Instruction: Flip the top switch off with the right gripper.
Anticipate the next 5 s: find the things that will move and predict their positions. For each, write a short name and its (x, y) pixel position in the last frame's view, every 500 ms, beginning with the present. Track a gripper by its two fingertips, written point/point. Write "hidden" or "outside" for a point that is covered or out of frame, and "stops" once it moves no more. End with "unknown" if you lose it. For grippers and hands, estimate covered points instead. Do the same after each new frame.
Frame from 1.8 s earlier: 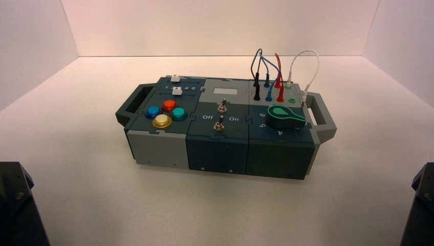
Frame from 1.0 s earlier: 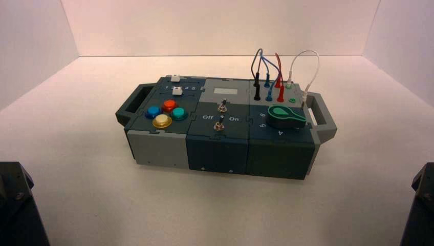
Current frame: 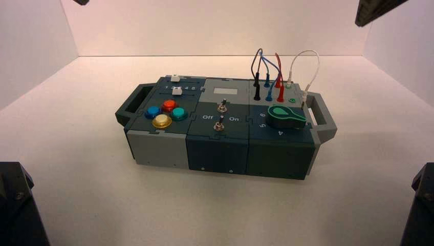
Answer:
robot's left gripper: outside (77, 19)/(77, 19) (94, 52)/(95, 52) (112, 72)/(112, 72) (125, 93)/(125, 93) (135, 92)/(135, 92) (139, 100)/(139, 100) (141, 100)/(142, 101) stops
robot's right gripper: (374, 13)/(374, 13) (369, 11)/(369, 12) (354, 20)/(355, 21) (321, 36)/(321, 36) (308, 52)/(309, 52) (304, 54)/(304, 54) (299, 55)/(299, 55) (281, 73)/(281, 73) (266, 83)/(266, 83) (249, 89)/(249, 89) (240, 94)/(241, 94)

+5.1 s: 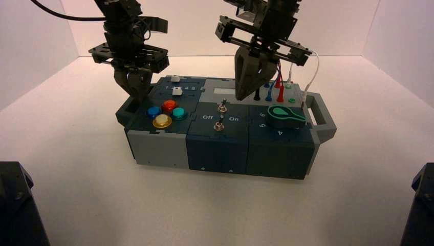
robot's right gripper: (239, 94)/(239, 94) (235, 102)/(236, 102) (233, 105)/(233, 105) (229, 106)/(229, 106) (224, 105)/(224, 105) (233, 108)/(234, 108) (228, 98)/(228, 98) (228, 98)/(229, 98) (228, 98)/(228, 98) (224, 98)/(224, 98) (220, 99)/(220, 99)

